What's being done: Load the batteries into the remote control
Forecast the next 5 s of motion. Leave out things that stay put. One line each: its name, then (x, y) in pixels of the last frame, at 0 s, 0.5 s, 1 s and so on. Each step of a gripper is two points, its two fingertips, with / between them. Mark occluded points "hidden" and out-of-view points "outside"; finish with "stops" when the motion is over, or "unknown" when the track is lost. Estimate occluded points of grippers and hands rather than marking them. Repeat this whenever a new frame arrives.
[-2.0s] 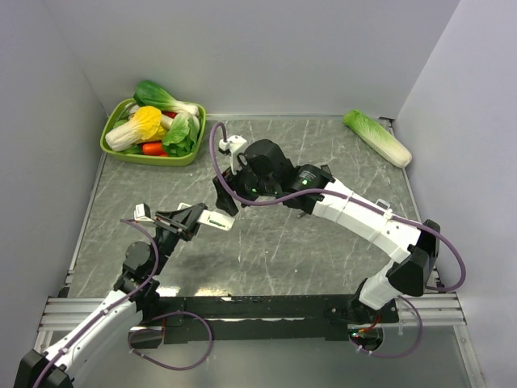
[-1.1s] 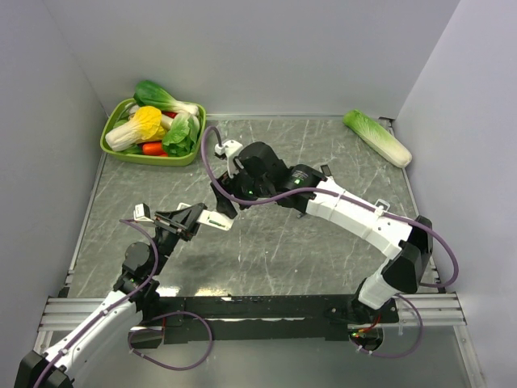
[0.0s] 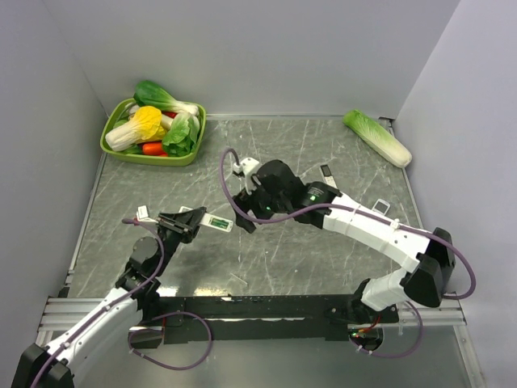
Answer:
white remote control: (206, 219) (201, 228) (196, 224) (195, 221) (195, 221) (195, 221) (195, 222) (196, 222) (198, 221) (200, 218) (203, 214)
robot's left gripper: (204, 211)/(204, 208) (196, 223)/(198, 219) (191, 216)/(193, 213) (190, 215)/(191, 212) (190, 215)/(191, 211) (190, 215)/(192, 211) (190, 215)/(192, 211) (191, 215)/(193, 212) (192, 215)/(193, 211) (196, 210)/(198, 207) (201, 204)/(201, 202)
robot's right gripper: (236, 222)/(252, 205) (248, 266)/(256, 248) (241, 287)/(252, 271) (241, 291)/(251, 278) (245, 286)/(254, 274) (257, 280)/(266, 268) (259, 281)/(264, 270) (259, 281)/(263, 270) (260, 277)/(262, 272) (260, 261)/(263, 255) (252, 235)/(255, 229)

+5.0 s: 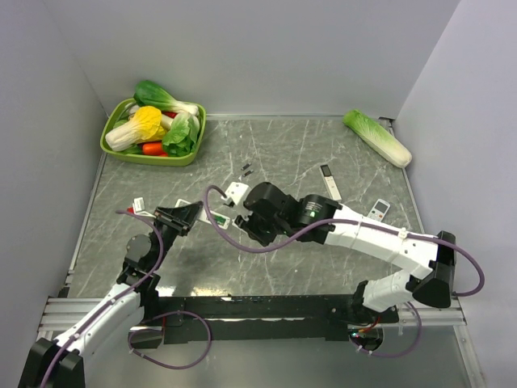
robot's right gripper: (252, 235)/(255, 229) (238, 227)/(241, 220) (235, 227)/(238, 220) (235, 230)/(238, 223) stops

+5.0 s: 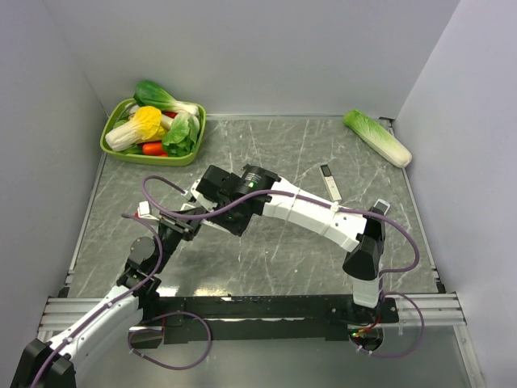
white remote control: (206, 217) (206, 217) (206, 217) (206, 216) (206, 216) (207, 216) (209, 218) (213, 222) (217, 226) stops
white battery cover: hidden hidden hidden hidden hidden hidden (224, 224) (229, 229) (232, 235) (233, 237) (233, 239)
robot's left gripper: (207, 208)/(206, 206) (207, 207)/(206, 205) (207, 207)/(207, 205) (207, 207)/(206, 204) (207, 206)/(206, 204) (207, 206)/(206, 203) (207, 206)/(206, 203) (213, 211)/(212, 209) (217, 216)/(216, 213) stops
robot's right gripper: (235, 231)/(238, 225) (235, 230)/(238, 224) (235, 231)/(239, 222) (234, 231)/(240, 219) (233, 232)/(240, 216) (227, 233)/(236, 214) (235, 221)/(247, 201) (257, 241)/(253, 210) (249, 243)/(236, 221) (248, 247)/(234, 228) (242, 249)/(229, 230)

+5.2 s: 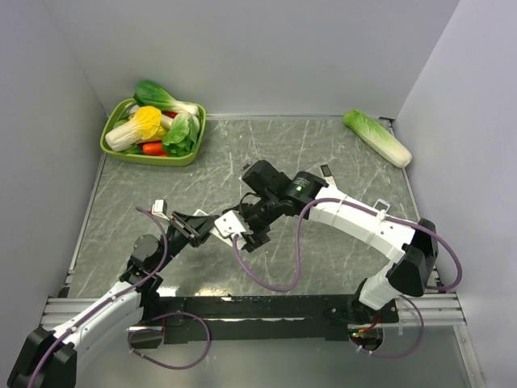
white remote control: (220, 230) (220, 230) (221, 230) (221, 231) (221, 231) (221, 231) (221, 231) (221, 231) (221, 230) (219, 228) (213, 221)
robot's left gripper: (220, 219)/(219, 216) (220, 219)/(220, 217) (220, 219)/(220, 217) (221, 220)/(220, 218) (221, 221)/(221, 218) (221, 221)/(221, 219) (221, 221)/(220, 219) (221, 221)/(221, 218) (222, 220)/(222, 217) (220, 219)/(220, 216) (214, 209)/(215, 208)
robot's right gripper: (241, 249)/(229, 231) (241, 251)/(228, 233) (241, 252)/(228, 234) (240, 254)/(228, 237) (240, 253)/(228, 237) (238, 251)/(228, 237) (237, 250)/(230, 239) (237, 249)/(230, 239) (236, 247)/(229, 237) (236, 249)/(228, 236) (238, 242)/(237, 214)

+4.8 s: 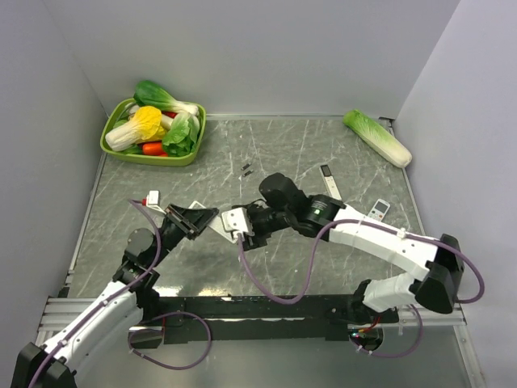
white remote control: (214, 221) (210, 221) (206, 220) (203, 221) (200, 222) (201, 223) (198, 216) (199, 213) (199, 214) (201, 216) (202, 220)
white battery cover: (227, 232) (224, 230) (220, 229) (218, 229) (216, 229) (217, 230) (215, 222) (216, 220) (216, 222) (218, 223) (220, 225)
robot's left gripper: (216, 211)/(217, 209) (211, 209)/(211, 207) (206, 207)/(206, 206) (204, 206)/(203, 205) (199, 207)/(198, 206) (201, 209)/(200, 208) (197, 202)/(196, 200) (197, 200)/(196, 199) (199, 201)/(198, 200) (199, 203)/(199, 202) (200, 207)/(199, 206)
robot's right gripper: (237, 243)/(232, 223) (232, 228)/(247, 206) (226, 227)/(241, 221) (224, 227)/(227, 226) (224, 228)/(226, 226) (226, 231)/(227, 229) (227, 237)/(231, 231) (223, 230)/(230, 224) (220, 225)/(224, 221) (223, 227)/(224, 225) (225, 229)/(227, 227)

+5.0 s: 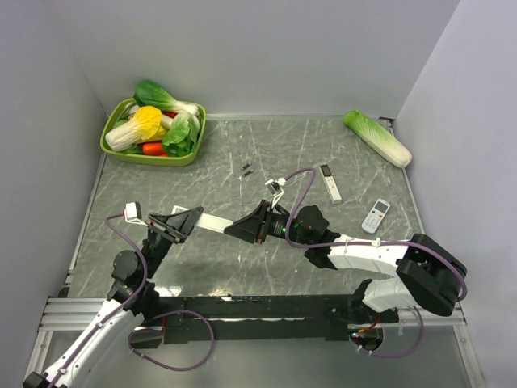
white remote control: (202, 220) (206, 218) (213, 216) (226, 225) (229, 225) (229, 225) (228, 224) (225, 221) (220, 221) (215, 223) (209, 209)
white battery cover: (220, 226) (222, 224) (228, 225) (235, 236) (236, 238) (236, 238) (235, 237) (234, 233) (231, 232) (228, 232) (222, 220)
robot's left gripper: (200, 206)/(199, 206) (199, 204)/(200, 203) (213, 206)/(215, 204) (231, 217)/(233, 215) (233, 219)/(235, 217) (234, 218)/(235, 216) (233, 218)/(235, 216) (229, 214)/(231, 211) (222, 213)/(223, 209) (215, 213)/(215, 209) (210, 202)/(210, 199)
robot's right gripper: (225, 229)/(227, 227) (227, 235)/(233, 229) (249, 239)/(256, 208) (248, 257)/(242, 228) (245, 249)/(239, 222) (242, 251)/(237, 229) (239, 252)/(232, 229) (238, 245)/(234, 233) (234, 244)/(231, 233) (232, 244)/(230, 236) (241, 254)/(240, 243)

